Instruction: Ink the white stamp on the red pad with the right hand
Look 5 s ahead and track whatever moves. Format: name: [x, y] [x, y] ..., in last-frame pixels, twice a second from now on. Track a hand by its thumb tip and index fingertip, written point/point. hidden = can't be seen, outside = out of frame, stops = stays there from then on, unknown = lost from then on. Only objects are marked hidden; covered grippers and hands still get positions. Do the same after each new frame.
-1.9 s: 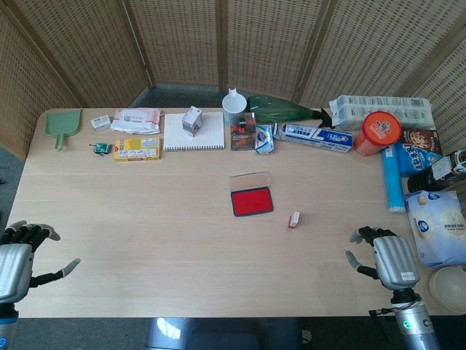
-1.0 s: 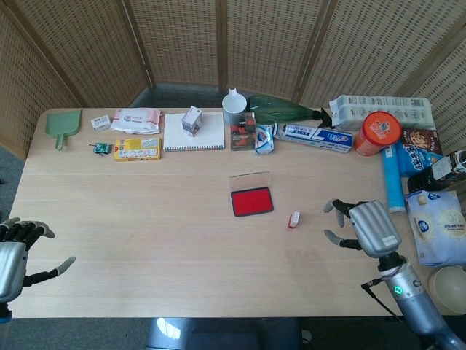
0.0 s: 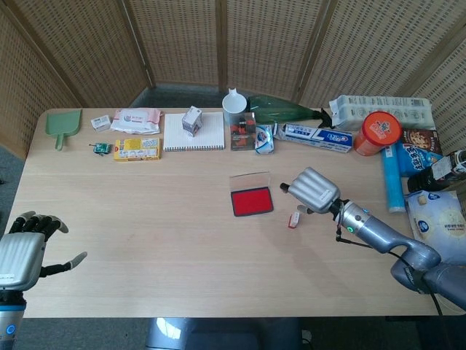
white stamp with red end: [294, 219] [294, 219] [294, 219] [294, 219] [293, 220] [291, 221] [288, 220] [275, 216] [256, 209] [245, 201] [250, 202]
right robot hand: [298, 208]/[285, 192] [297, 213]/[286, 201] [297, 217]/[286, 209] [296, 220]/[285, 214] [295, 221]/[286, 215] [294, 222]/[285, 217] [291, 222]/[282, 216] [279, 218]/[271, 210] [260, 212]/[252, 204] [248, 204]/[241, 196] [253, 204]/[245, 197]

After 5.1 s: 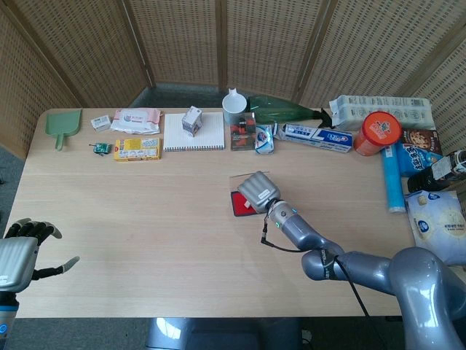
white stamp with red end: [250, 202] [250, 203] [250, 202] [279, 201] [298, 205] [302, 208] [304, 210] stops
left robot hand: [79, 257]/[61, 238] [77, 258]/[60, 238] [76, 259]/[59, 239] [85, 258]/[68, 238] [88, 259]/[72, 238] [88, 260]/[73, 239] [89, 261]/[74, 240] [90, 260]/[74, 239] [89, 259]/[73, 239] [87, 260]/[71, 239] [80, 263]/[62, 244]
right robot hand: [254, 204]/[246, 198] [254, 205]/[246, 199] [254, 204]/[246, 198] [283, 203]/[276, 196] [302, 206]/[296, 199] [306, 209]/[299, 202] [308, 211]/[301, 204] [310, 212]/[302, 204] [310, 213]/[301, 203] [309, 213]/[301, 200] [313, 211]/[316, 202]

